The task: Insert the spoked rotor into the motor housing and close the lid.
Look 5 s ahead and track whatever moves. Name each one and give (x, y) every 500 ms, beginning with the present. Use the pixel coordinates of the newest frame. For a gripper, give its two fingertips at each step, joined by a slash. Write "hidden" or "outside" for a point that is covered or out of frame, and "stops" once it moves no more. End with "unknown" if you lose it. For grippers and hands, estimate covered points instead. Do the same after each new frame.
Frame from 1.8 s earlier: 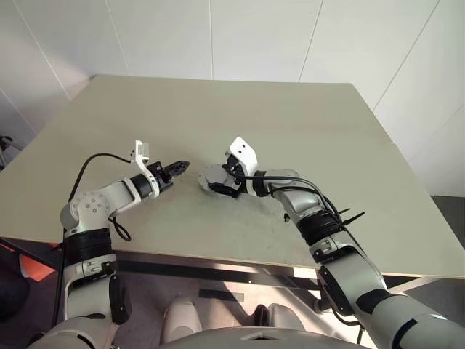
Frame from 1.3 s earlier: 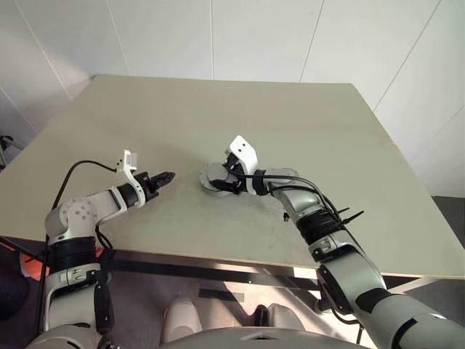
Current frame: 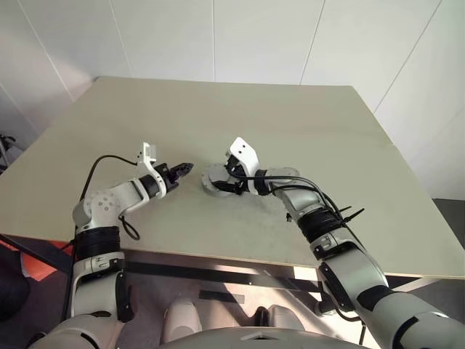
left gripper: (193, 164)/(191, 168) (204, 165)/(202, 169) (207, 167)/(205, 171) (209, 169)/(206, 173) (203, 171)/(201, 175) (193, 169)/(191, 172) (189, 163)/(187, 167) (198, 168)/(195, 172) stops
right gripper: (211, 183)/(224, 167) (221, 175)/(231, 164) (233, 164)/(239, 161) (241, 159)/(247, 164) (229, 169)/(244, 181) (226, 166)/(237, 176) (224, 172)/(235, 166) (214, 183)/(230, 166) (212, 183)/(228, 166) stops

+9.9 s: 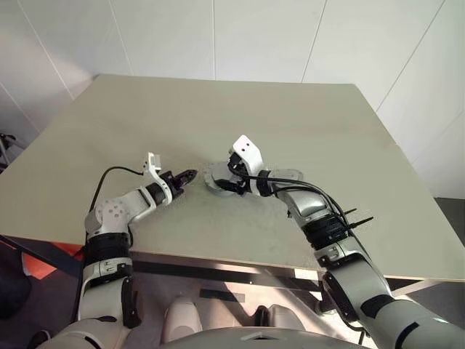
left gripper: (197, 171)/(195, 174) (194, 171)/(192, 174) (195, 173)/(193, 176) (200, 173)/(197, 176) (210, 168)/(207, 172) (219, 167)/(215, 173) (221, 170)/(216, 178) (220, 170)/(215, 178) (219, 170)/(214, 179) (216, 169)/(211, 178) (211, 168)/(208, 175)
right gripper: (214, 181)/(227, 166) (213, 182)/(227, 167) (212, 182)/(226, 166) (214, 183)/(227, 167) (216, 184)/(227, 168) (216, 184)/(227, 168) (216, 184)/(228, 166) (221, 177)/(234, 162) (240, 170)/(247, 174) (228, 170)/(242, 181) (217, 162)/(232, 177)

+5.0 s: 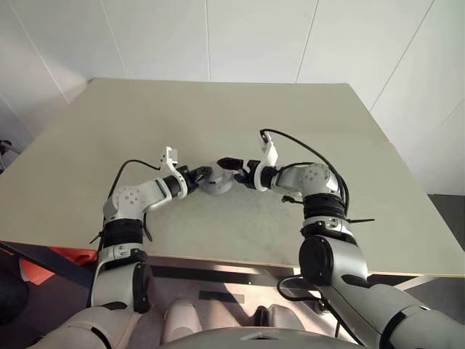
round silver motor housing with lid: (217, 179) (211, 179) (211, 177) (207, 156) (204, 135) (202, 131) (194, 141) (190, 145) (186, 149) (174, 153) (150, 161)
left gripper: (211, 168)/(208, 175) (206, 167)/(203, 173) (203, 167)/(201, 172) (186, 157)/(183, 163) (170, 147)/(170, 154) (178, 137)/(182, 152) (187, 132)/(193, 151) (189, 135)/(193, 151) (192, 138)/(193, 151) (179, 142)/(179, 154) (154, 147)/(154, 161)
right gripper: (217, 162)/(232, 177) (214, 169)/(227, 180) (218, 172)/(225, 177) (217, 151)/(222, 158) (216, 131)/(219, 139) (215, 127)/(218, 136) (207, 135)/(210, 144) (203, 139)/(206, 147) (199, 142)/(203, 151) (202, 138)/(210, 151) (206, 133)/(217, 149)

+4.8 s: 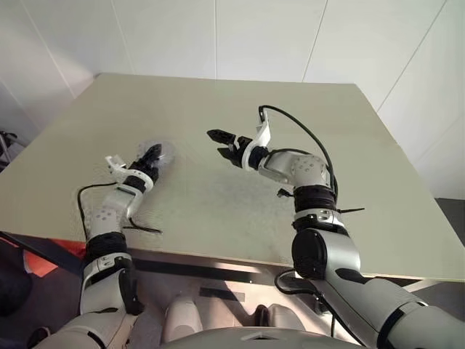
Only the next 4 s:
round silver motor housing with lid: (156, 156) (141, 167) (134, 170) (132, 170) (133, 171) (136, 169) (138, 168) hidden (133, 171)
left gripper: (161, 144)/(160, 157) (145, 153)/(146, 167) (134, 153)/(135, 171) (130, 154)/(130, 173) (118, 154)/(119, 173) (122, 146)/(116, 163) (170, 131)/(146, 129) (215, 158)/(194, 146) (217, 155)/(195, 142)
right gripper: (206, 132)/(217, 149) (206, 133)/(217, 149) (202, 140)/(214, 155) (197, 146)/(209, 158) (194, 150)/(203, 156) (201, 151)/(209, 151) (231, 152)/(248, 139) (256, 161)/(271, 143) (251, 159)/(266, 140)

